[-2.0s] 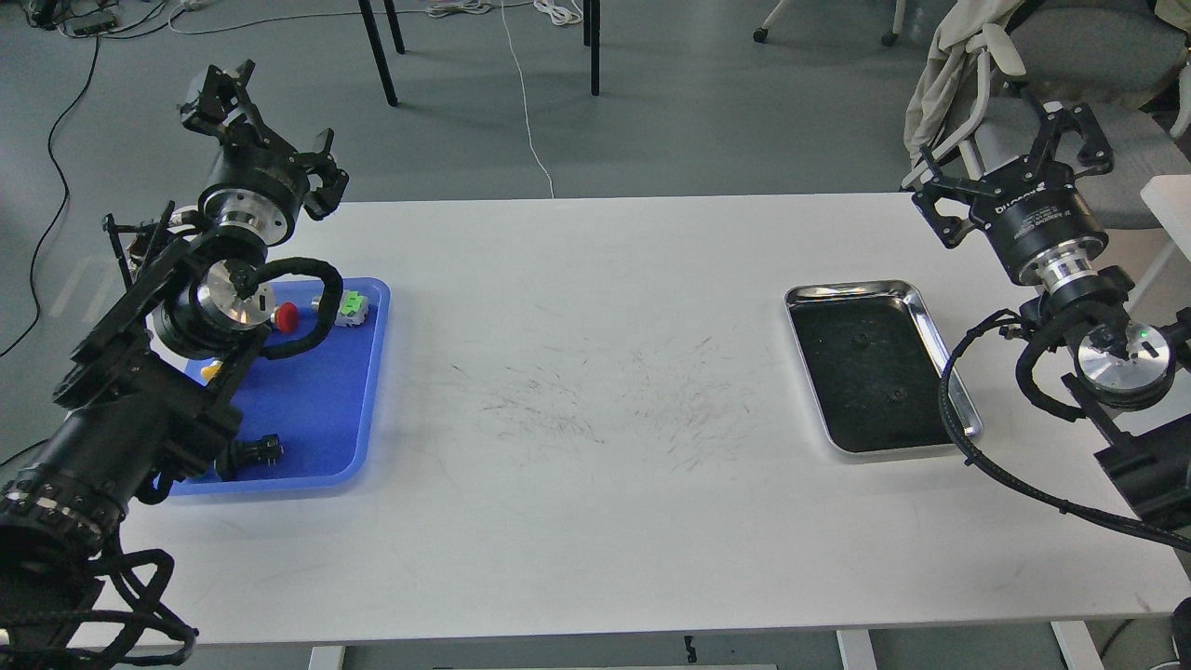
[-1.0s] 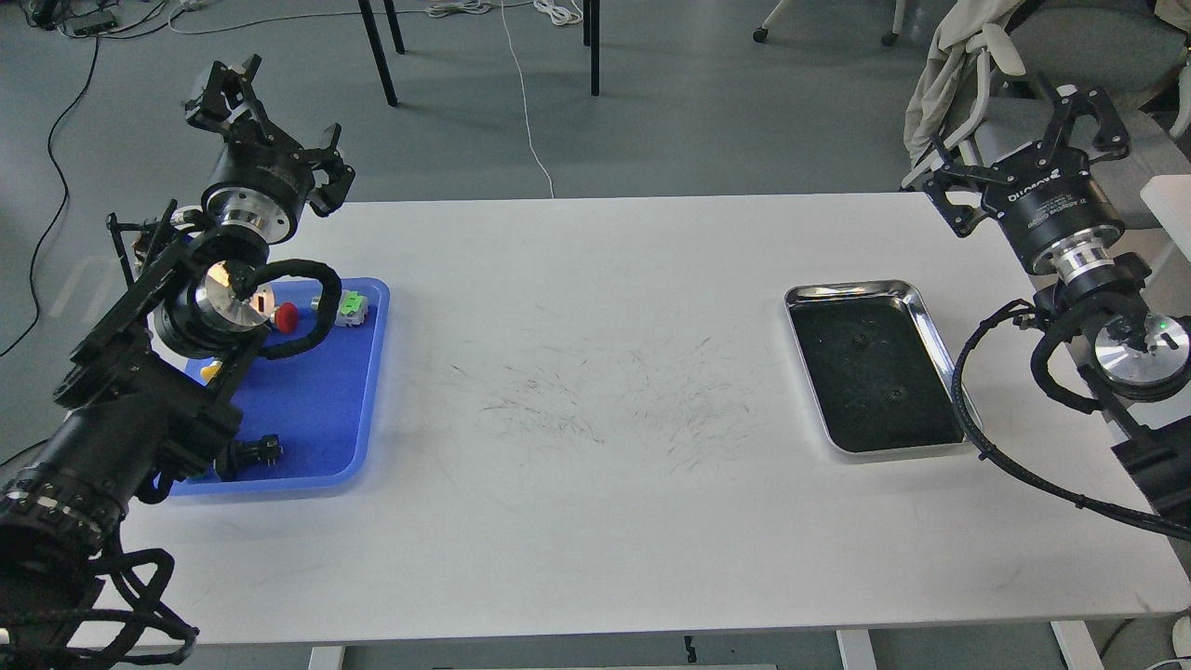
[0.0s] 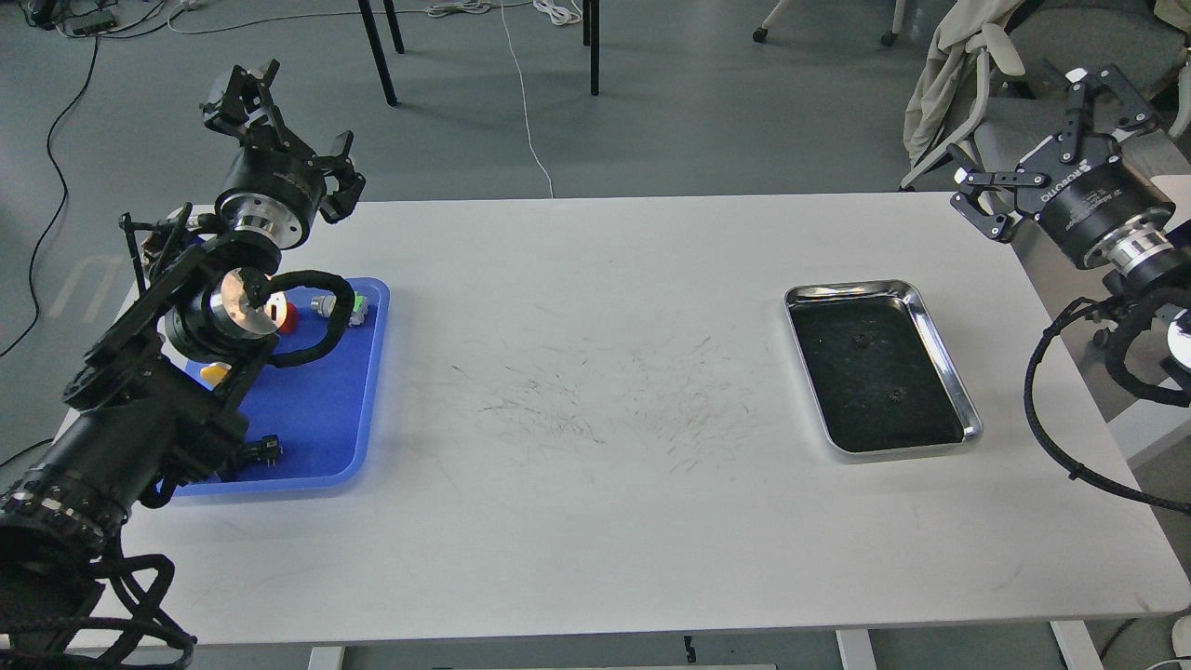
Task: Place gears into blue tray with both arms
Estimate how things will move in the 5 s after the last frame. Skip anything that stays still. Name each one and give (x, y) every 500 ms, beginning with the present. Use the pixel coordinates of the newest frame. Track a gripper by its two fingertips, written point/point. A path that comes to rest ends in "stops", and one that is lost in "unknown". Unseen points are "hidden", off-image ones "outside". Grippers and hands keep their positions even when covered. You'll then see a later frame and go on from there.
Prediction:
small black gear: (834, 346) (834, 346) (834, 346) (834, 346) (834, 346) (834, 345) (825, 307) (657, 210) (502, 185) (532, 273) (561, 360)
robot's left gripper: (277, 70)/(347, 132) (273, 76)/(343, 138) (259, 83)/(330, 143) (254, 83)/(326, 143) (239, 74)/(315, 133) (229, 72)/(305, 130) (222, 70)/(298, 129) (220, 67)/(297, 127) (210, 64)/(288, 124) stops
robot's right gripper: (1050, 71)/(962, 144) (894, 215)/(942, 268) (847, 300)/(919, 309) (858, 326)/(930, 327) (837, 334)/(904, 337) (845, 344)/(882, 345) (866, 340)/(867, 340) (726, 108)/(727, 108) (532, 189)/(533, 190) (560, 341)/(561, 341) (552, 361)/(586, 374)

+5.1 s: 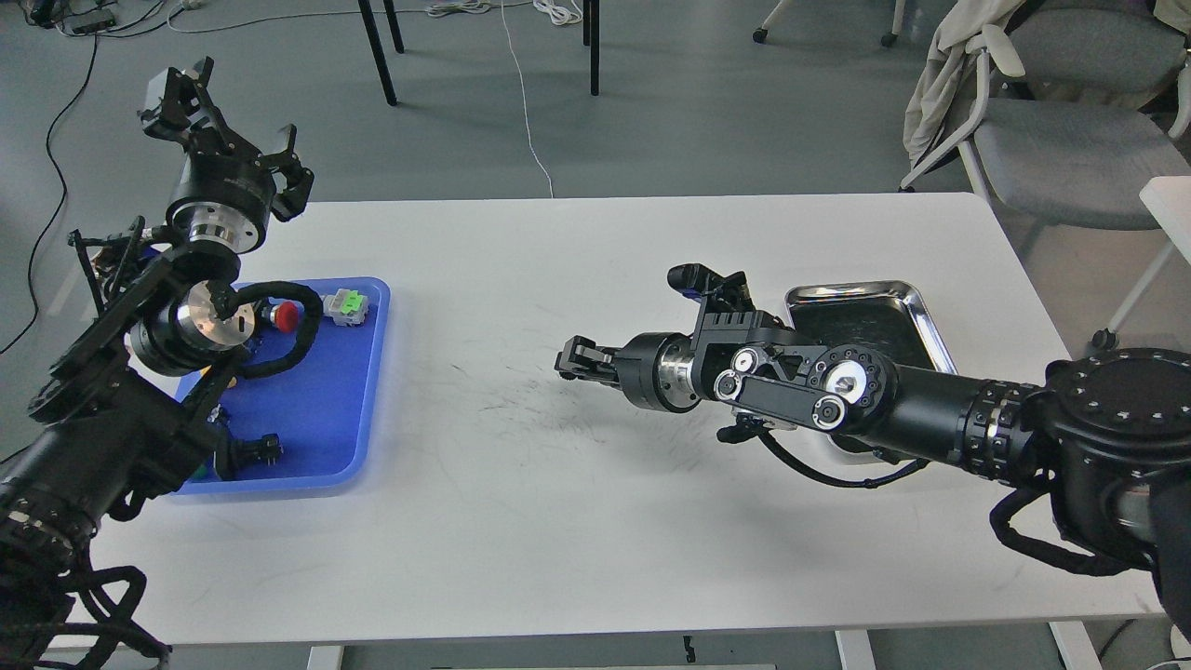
small black gear: (566, 374) (595, 387) (595, 387) (595, 387) (595, 387) hidden hidden hidden (595, 387) (593, 373) (534, 259)
robot's left gripper: (212, 67)/(290, 126) (214, 68)/(291, 127) (209, 61)/(287, 122) (250, 49)/(319, 115) outside/(460, 43) (634, 191)/(590, 225) (662, 347)/(606, 313) (652, 397)/(603, 354) (609, 405)/(583, 380) (598, 389)/(595, 386) (537, 212)/(534, 210)
robot's right gripper: (554, 357)/(593, 373) (549, 335)/(601, 359) (553, 116)/(583, 181) outside/(739, 63) (1027, 106)/(940, 157) (1034, 155)/(949, 199) (1031, 165)/(947, 209) (1029, 169)/(946, 213) (1028, 170)/(945, 213) (1023, 172)/(941, 215) (967, 170)/(894, 222)

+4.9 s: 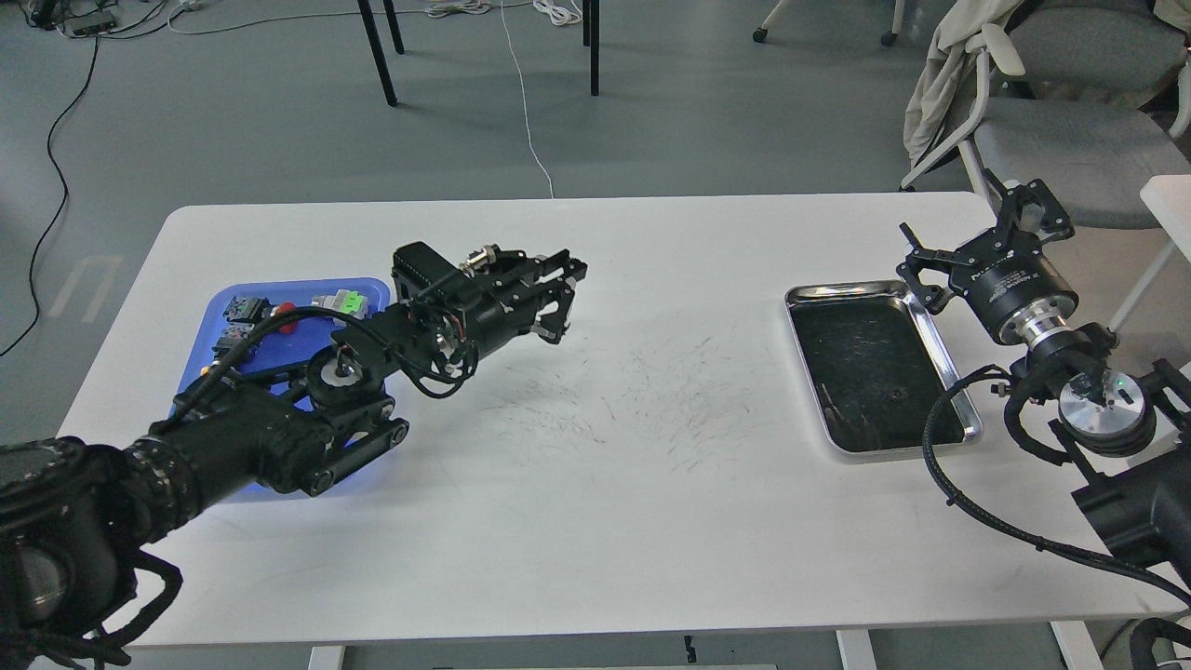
small black gear: (577, 270) (334, 207) (296, 308) (301, 349) (310, 358) stops
robot's left gripper: (580, 261)/(576, 258) (341, 196)/(336, 196) (294, 308)/(290, 307) (305, 344)/(298, 343) (329, 356)/(293, 352) (320, 278)/(259, 280) (281, 103)/(278, 166) (320, 79)/(367, 148) (308, 90)/(354, 158) stops
robot's right gripper: (987, 175)/(911, 224) (930, 123)/(862, 185) (940, 116)/(871, 178) (951, 122)/(881, 183) (954, 131)/(884, 191) (955, 124)/(883, 186) (955, 91)/(881, 158) (887, 107)/(901, 182) (868, 324)/(940, 328) (874, 383)/(945, 378) (870, 400)/(928, 396)

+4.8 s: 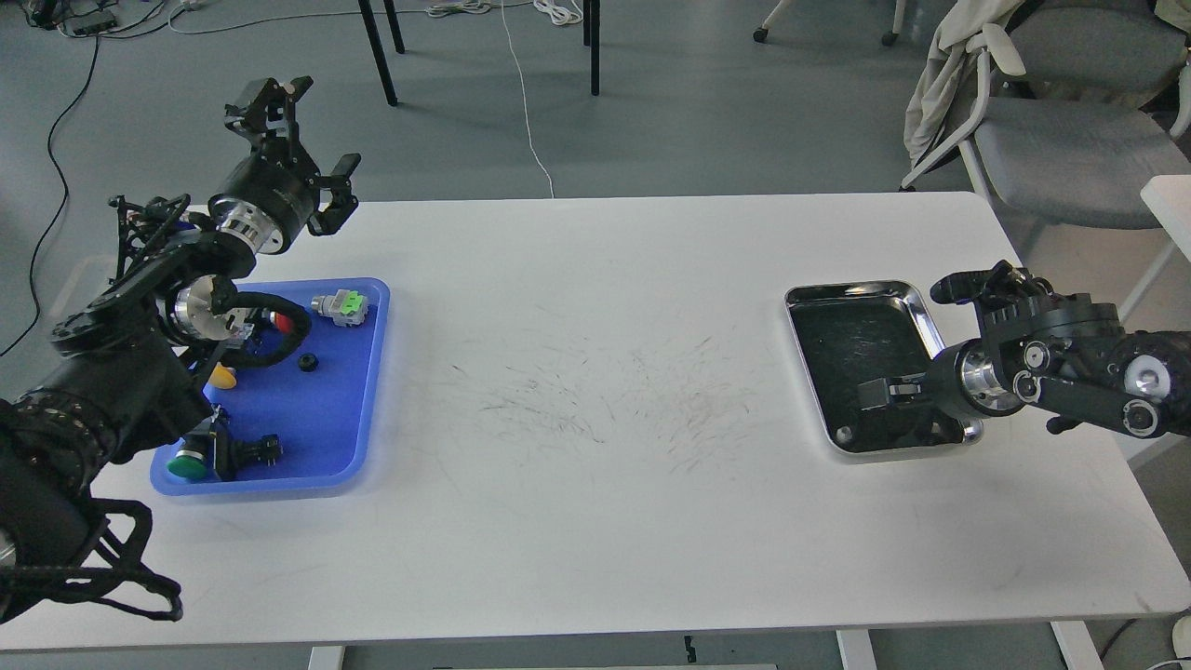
small black gear: hidden (886, 398) (878, 383) (805, 121) (539, 254) (541, 294) (553, 360) (536, 401) (545, 439) stops
robot's left gripper: (309, 85)/(356, 154) (304, 82)/(351, 151) (301, 82)/(349, 151) (306, 78)/(353, 148) (307, 79)/(354, 148) (309, 79)/(357, 148) (314, 74)/(361, 144) (308, 72)/(356, 142) (307, 76)/(354, 146) (289, 83)/(332, 153) (310, 62)/(318, 137)
robot's right gripper: (872, 401)/(937, 397) (890, 399)/(899, 398) (888, 385)/(889, 385) (791, 107)/(792, 108) (532, 252)/(533, 253) (544, 288)/(545, 288) (554, 360)/(555, 361) (523, 383)/(561, 409) (543, 343)/(591, 382) (584, 161)/(598, 233) (872, 63)/(815, 137)

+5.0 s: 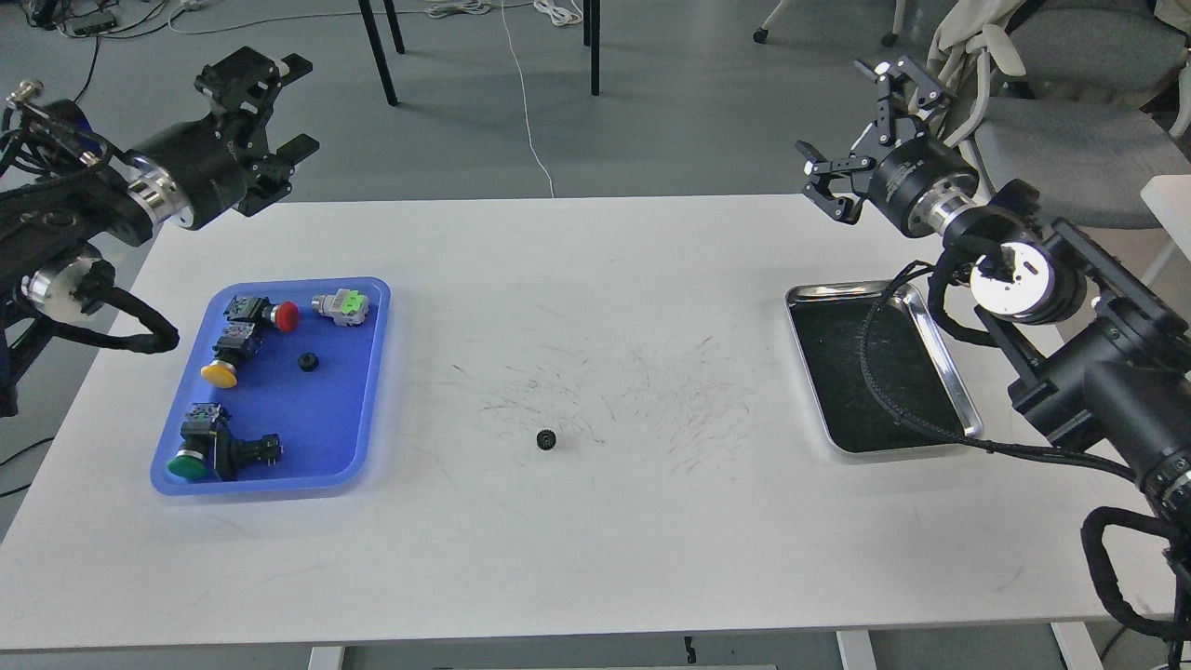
small black gear: (545, 439) (545, 439) (545, 439) (545, 439) (545, 439) (530, 411) (504, 363) (349, 310) (307, 354) (324, 397) (308, 404)
robot's left gripper: (312, 62)/(319, 136) (416, 199)/(365, 206) (526, 371)/(474, 319) (544, 440)/(496, 388) (562, 456)/(522, 416) (549, 439)/(545, 436) (525, 391)/(523, 389) (297, 243)/(294, 241) (317, 366)/(313, 365) (326, 396)/(322, 395) (314, 401)/(299, 396)
robot's right gripper: (877, 61)/(819, 135) (977, 60)/(896, 122) (1009, 139)/(924, 185) (1032, 172)/(946, 215) (1036, 174)/(949, 216) (1036, 180)/(950, 222) (1027, 181)/(941, 224) (1023, 169)/(938, 213) (1017, 170)/(933, 215) (1012, 174)/(930, 219) (1007, 176)/(925, 222)

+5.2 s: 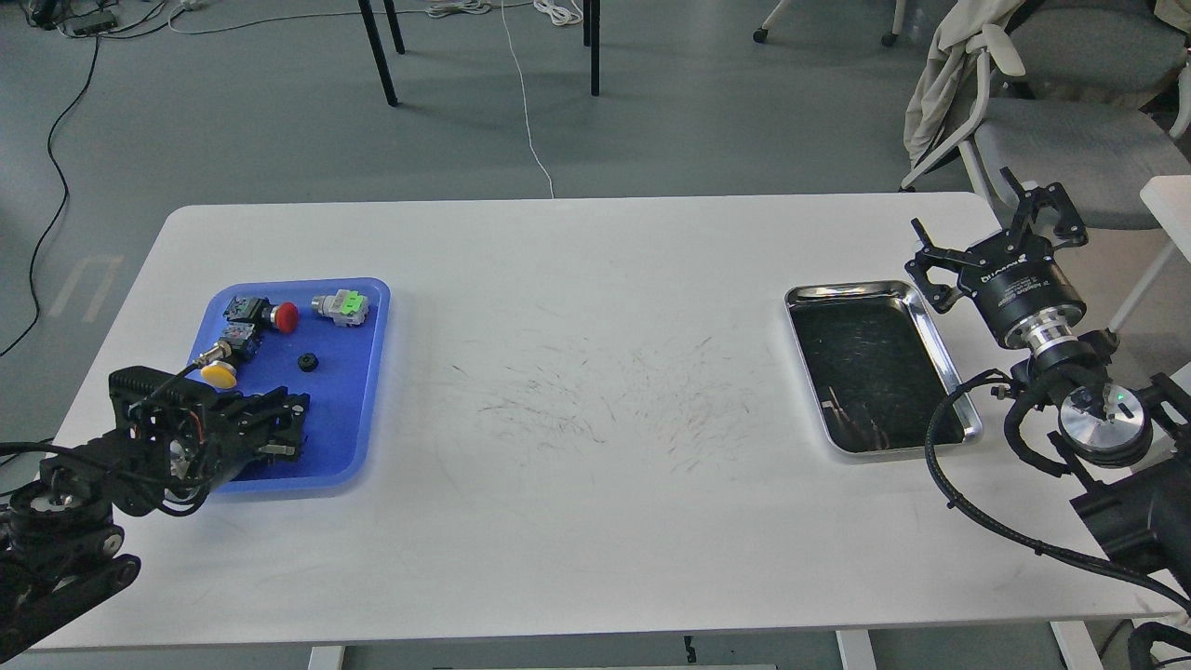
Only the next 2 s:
robot's left gripper: (317, 401)/(285, 391) (320, 354)/(252, 335) (269, 84)/(230, 132) (248, 83)/(284, 156) (305, 93)/(362, 158)
robot's right gripper: (1007, 175)/(925, 220) (1004, 173)/(922, 219) (985, 123)/(901, 176) (977, 100)/(892, 153) (975, 121)/(893, 172)

